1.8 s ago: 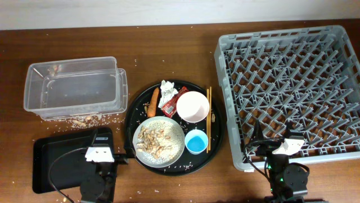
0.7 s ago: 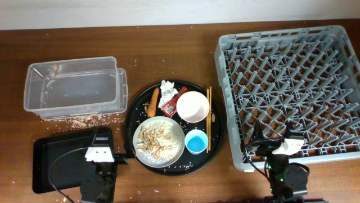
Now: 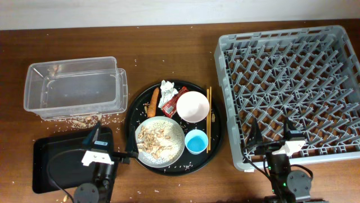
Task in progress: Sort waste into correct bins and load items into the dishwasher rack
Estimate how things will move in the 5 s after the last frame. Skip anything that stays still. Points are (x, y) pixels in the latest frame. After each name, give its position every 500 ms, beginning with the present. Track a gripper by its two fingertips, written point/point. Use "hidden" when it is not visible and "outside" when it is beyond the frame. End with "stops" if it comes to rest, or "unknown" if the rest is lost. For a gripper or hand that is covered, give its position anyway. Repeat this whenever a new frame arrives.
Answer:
blue cup: (196, 142) (196, 142) (196, 142) (196, 142) (196, 142) (197, 124) (197, 106) (194, 96) (192, 99) (187, 92) (189, 89)
robot's left gripper: (101, 122)/(132, 126) (118, 96)/(148, 105) (163, 101)/(186, 109) (176, 127)/(199, 141) (185, 135)/(190, 138) (187, 137)/(190, 139) (193, 110)/(193, 110) (189, 93)/(189, 93) (186, 92)/(186, 92) (187, 90)/(187, 90) (182, 86)/(182, 86)
robot's right gripper: (255, 119)/(284, 118) (253, 117)/(283, 113) (235, 102)/(261, 98) (244, 100)/(267, 107) (243, 104)/(266, 112) (243, 108)/(266, 117) (239, 106)/(260, 110) (214, 109)/(220, 95) (208, 115)/(210, 94) (209, 121)/(207, 99) (207, 114)/(208, 95)

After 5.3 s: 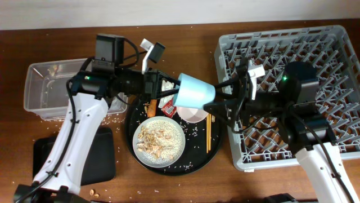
blue cup: (194, 92) (193, 92) (198, 95) (234, 107) (279, 120) (296, 126) (295, 125) hidden hidden hidden (295, 125)
pink bowl: (193, 107) (193, 107) (193, 107) (193, 107) (193, 107) (193, 107) (193, 107) (193, 107) (192, 108) (195, 107) (202, 105)
robot's left gripper: (185, 87)/(185, 87) (184, 87)/(184, 87) (191, 88)/(192, 92) (175, 78)/(181, 85) (173, 79)/(181, 85) (169, 81)/(180, 85) (134, 90)/(160, 89) (98, 105)/(131, 100) stops
robot's right gripper: (205, 107)/(210, 90) (204, 108)/(207, 89) (205, 107)/(206, 94) (263, 101)/(274, 105) (300, 115)/(312, 124) (283, 96)/(305, 110) (209, 104)/(224, 102) (206, 105)/(209, 105) (206, 105)/(209, 104) (207, 106)/(208, 106) (244, 67)/(244, 67)

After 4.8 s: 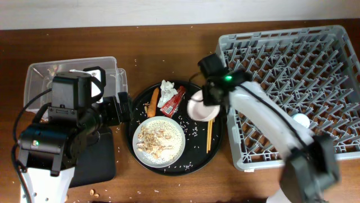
pink bowl: (203, 105) (201, 105) (201, 106) hidden hidden (291, 64) (283, 65) (277, 65) stops
robot's right gripper: (216, 96)/(216, 96) (228, 75)/(237, 74) (210, 104)/(218, 104) (232, 87)/(232, 87) (308, 63)/(308, 63) (298, 68)/(298, 68) (271, 68)/(284, 65) (219, 81)/(238, 78) (203, 112)/(210, 112) (205, 115)/(211, 116) (206, 111)/(211, 111)

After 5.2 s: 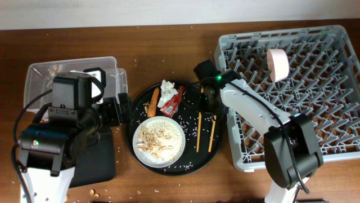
wooden chopstick: (214, 121) (214, 121) (214, 116) (213, 108) (212, 100) (238, 91) (239, 107) stops
wooden chopstick: (200, 120) (193, 121) (190, 122) (190, 122) (190, 122) (190, 122) (190, 122) (190, 122) (188, 122) (187, 122) (194, 113)
robot's right gripper: (205, 111)/(211, 111) (191, 117)/(203, 118) (204, 117)/(216, 117) (211, 122)/(214, 122) (210, 99)/(210, 99) (240, 91)/(240, 91) (190, 99)/(201, 97) (190, 111)/(195, 111) (189, 113)/(194, 113) (178, 112)/(186, 111) (186, 115)/(186, 115)

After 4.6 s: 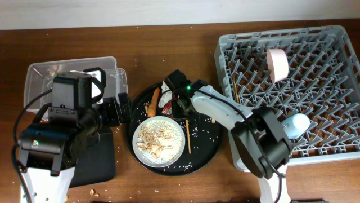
wooden chopstick: (187, 122) (196, 109) (228, 88) (234, 105) (241, 123) (244, 130) stops
robot's left gripper: (97, 107)/(130, 102) (97, 107)/(130, 102) (97, 107)/(130, 102) (97, 107)/(130, 102) (97, 107)/(130, 102) (97, 107)/(130, 102) (97, 107)/(130, 102) (97, 107)/(130, 102) (97, 107)/(130, 102) (144, 89)/(166, 90) (165, 89)/(176, 90)
robot's right gripper: (180, 115)/(188, 114) (189, 115)/(190, 115) (239, 73)/(239, 73) (227, 83)/(242, 80) (239, 110)/(273, 99) (293, 115)/(336, 117) (275, 120)/(307, 127) (269, 119)/(299, 126) stops

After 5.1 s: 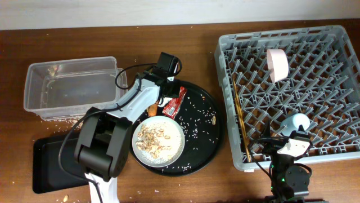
crumpled white napkin: (168, 94) hidden hidden (96, 82) (102, 89) stops
red wrapper: (175, 103) (175, 104) (171, 102) (169, 101) (169, 101) (167, 102) (166, 104) (119, 87) (113, 88) stops
robot's left gripper: (167, 88)/(175, 89) (176, 95)/(176, 95) (167, 78)/(167, 78) (100, 70)/(100, 70) (108, 81)/(128, 77) (166, 98)/(178, 101) (170, 100)/(170, 100) (123, 76)/(123, 76) (106, 76)/(121, 71) (150, 104)/(162, 105) (151, 112)/(157, 112)

